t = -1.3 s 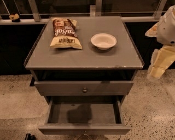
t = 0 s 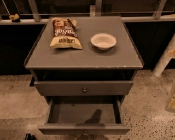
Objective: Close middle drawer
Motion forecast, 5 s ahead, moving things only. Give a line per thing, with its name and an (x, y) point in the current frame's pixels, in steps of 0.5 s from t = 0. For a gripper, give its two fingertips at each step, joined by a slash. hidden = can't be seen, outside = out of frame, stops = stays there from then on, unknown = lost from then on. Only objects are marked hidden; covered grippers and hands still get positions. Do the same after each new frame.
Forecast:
robot gripper: (167, 54)/(170, 110) (167, 76)/(169, 129) (166, 89)/(167, 137) (166, 97)/(165, 138) (165, 105)/(162, 139) (157, 120)/(156, 139) (149, 129)/(150, 139) (145, 134)/(146, 139) outside outside outside

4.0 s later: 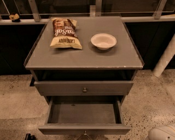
gray wooden drawer with metal knob: (85, 116) (85, 116) (85, 116) (85, 116) (85, 116) (85, 115) (85, 112) (85, 108) (85, 107) (85, 104) (85, 101)
robot gripper: outside outside outside outside outside (117, 134)/(117, 139) (114, 129)/(114, 139) (111, 124)/(110, 139) (110, 121)/(109, 139) (109, 117)/(106, 139) (106, 112)/(102, 134)

